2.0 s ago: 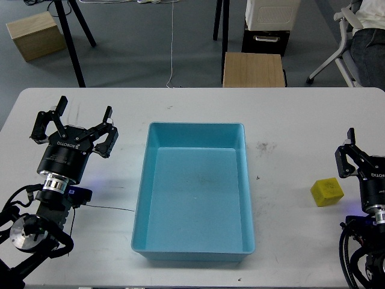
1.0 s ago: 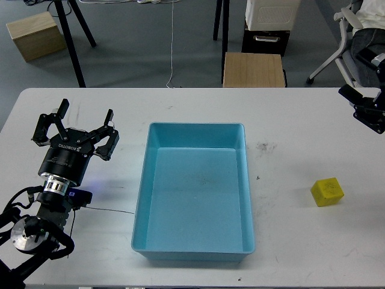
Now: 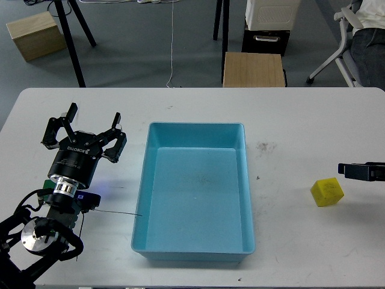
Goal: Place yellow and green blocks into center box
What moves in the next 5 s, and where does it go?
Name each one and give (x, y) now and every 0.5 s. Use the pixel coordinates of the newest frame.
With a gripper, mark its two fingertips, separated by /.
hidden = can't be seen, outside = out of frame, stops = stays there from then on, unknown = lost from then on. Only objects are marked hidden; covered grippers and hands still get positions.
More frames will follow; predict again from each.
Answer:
yellow block: (327, 192) (327, 192) (326, 192) (319, 193) (315, 195) (293, 160) (216, 108) (197, 165) (198, 188) (198, 185) (201, 197)
left gripper: (74, 104)/(119, 114) (76, 105)/(120, 114) (74, 107)/(118, 116) (73, 109)/(116, 118) (72, 112)/(116, 121) (71, 113)/(114, 121) (71, 112)/(115, 121) (70, 109)/(113, 117) (67, 107)/(112, 116) (67, 108)/(111, 116) (65, 103)/(108, 115)
right gripper: (340, 169)/(343, 167) (315, 185)/(318, 182) (313, 188)/(316, 184) (305, 196)/(310, 190) (306, 195)/(312, 190) (285, 161)/(293, 156) (213, 114)/(227, 95) (192, 173)/(203, 148) (193, 195)/(201, 172) (192, 191)/(202, 170) (188, 162)/(205, 137)

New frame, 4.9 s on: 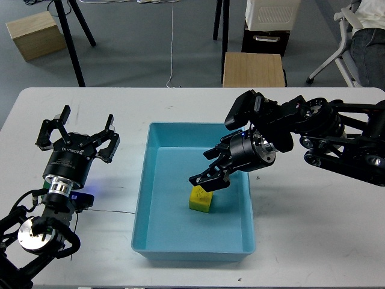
green block: (56, 192) (56, 192) (56, 192) (56, 192) (56, 192) (56, 192) (56, 192) (56, 191) (50, 159) (98, 139) (190, 165)
left gripper: (67, 107)/(111, 115) (55, 84)/(93, 113) (37, 105)/(68, 122) (24, 129)/(51, 148) (42, 160)/(63, 188) (55, 171)/(74, 198) (51, 175)/(68, 201) (51, 177)/(66, 199) (45, 145)/(61, 167) (95, 122)/(107, 150) (193, 146)/(194, 181)
right gripper: (191, 180)/(205, 155) (178, 77)/(203, 57) (254, 46)/(268, 20) (326, 52)/(335, 24) (372, 107)/(379, 87) outside outside outside (378, 138)/(384, 126) outside outside

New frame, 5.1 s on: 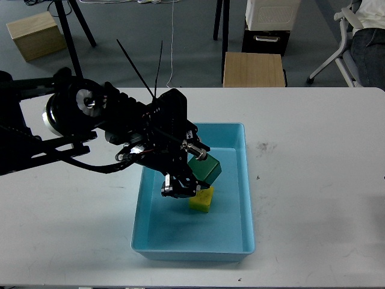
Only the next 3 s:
green block: (205, 169) (208, 175) (206, 180) (206, 186) stops
left gripper: (208, 149)/(208, 186) (212, 157)/(214, 190) (208, 164)/(212, 195) (207, 162)/(212, 195) (205, 130)/(214, 164) (169, 89)/(177, 96) (49, 91)/(92, 111)
right gripper: outside outside outside outside (380, 166)/(384, 153) (374, 116)/(384, 107) (359, 102)/(384, 98)

